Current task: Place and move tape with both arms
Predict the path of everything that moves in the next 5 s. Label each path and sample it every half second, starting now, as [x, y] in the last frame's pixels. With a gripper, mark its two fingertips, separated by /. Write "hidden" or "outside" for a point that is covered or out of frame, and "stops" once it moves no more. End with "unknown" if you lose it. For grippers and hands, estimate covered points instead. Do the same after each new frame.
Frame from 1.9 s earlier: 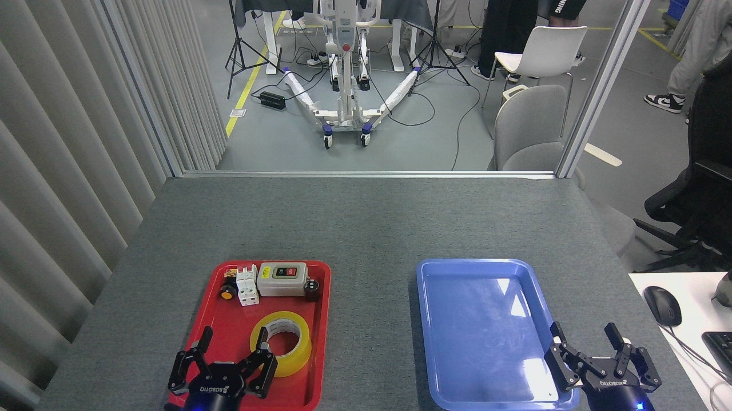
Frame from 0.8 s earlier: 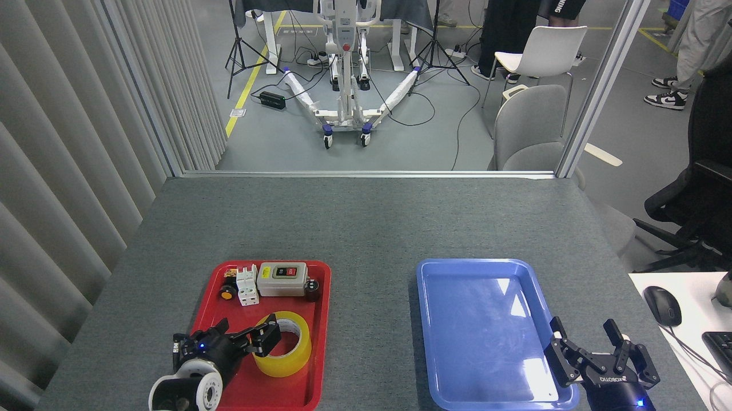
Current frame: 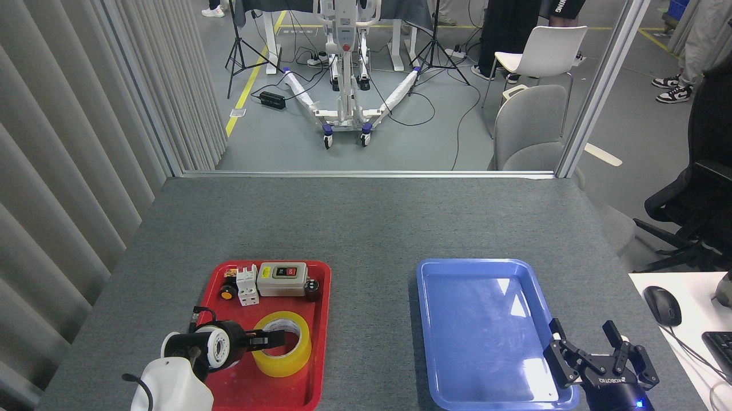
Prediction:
yellow tape roll: [280, 344] [280, 342] [279, 335] [286, 328] [313, 315] [368, 357] [385, 393] [383, 394] [383, 392] [382, 387] [375, 387]
robot's left gripper: [234, 336]/[277, 333] [241, 349]/[281, 345] [257, 339]/[263, 339] [249, 322]/[249, 322] [309, 319]/[309, 319] [372, 359]/[372, 359] [390, 395]/[390, 395] [391, 396]/[391, 396] [391, 392]/[391, 392] [390, 388]/[390, 388] [385, 386]/[385, 386]
robot's right gripper: [603, 322]/[553, 322] [602, 323]/[552, 323] [601, 324]/[552, 324] [600, 323]/[550, 323] [599, 324]/[550, 324] [558, 313]/[523, 329] [504, 353]/[490, 396] [451, 354]/[440, 399] [406, 354]/[397, 387] [395, 359]/[388, 380] [382, 360]/[377, 374]

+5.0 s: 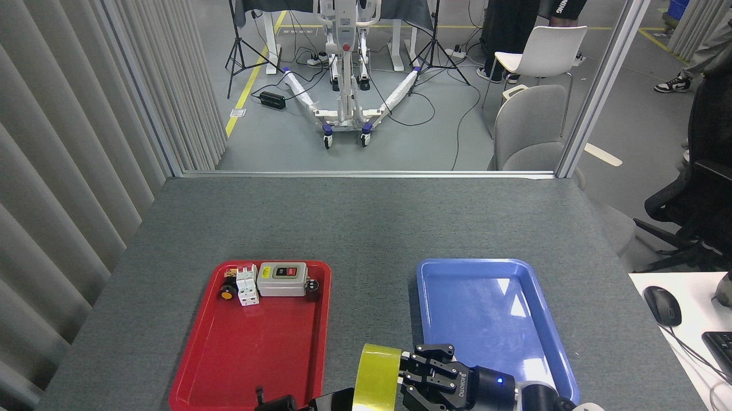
yellow tape roll: [375, 387] [376, 392] [376, 391] [378, 389] [450, 356] [501, 339] [514, 326] [508, 325] [500, 329] [493, 333] [493, 333]
robot's left gripper: [385, 386]/[385, 386] [384, 391]/[384, 389] [365, 393]/[374, 405] [341, 365]/[351, 370] [278, 320]/[296, 326] [241, 303]/[280, 301] [234, 315]/[284, 312] [222, 312]/[272, 306] stops
robot's right gripper: [382, 360]/[377, 374] [383, 363]/[379, 375] [382, 365]/[379, 377] [384, 362]/[380, 375] [455, 339]/[449, 347] [520, 334]/[511, 335] [542, 328]/[532, 326] [527, 331]/[516, 328] [528, 338]/[514, 334] [531, 335]/[503, 328] [526, 313]/[489, 304]

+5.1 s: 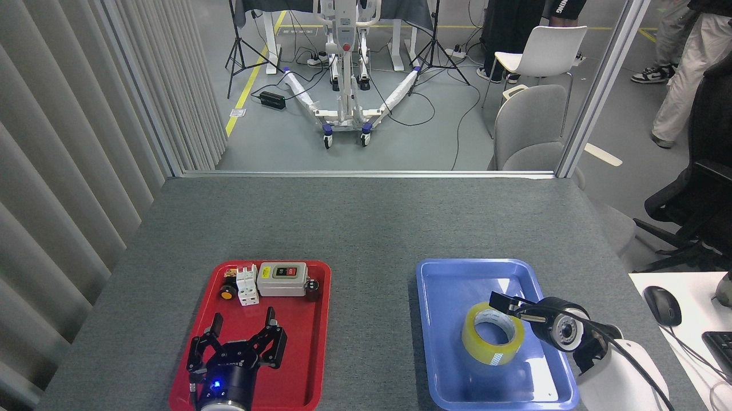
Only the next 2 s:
robot's right gripper: [531, 308]/[493, 298] [574, 276]/[528, 276] [576, 309]/[527, 313] [594, 327]/[544, 328] [602, 324]/[551, 325]

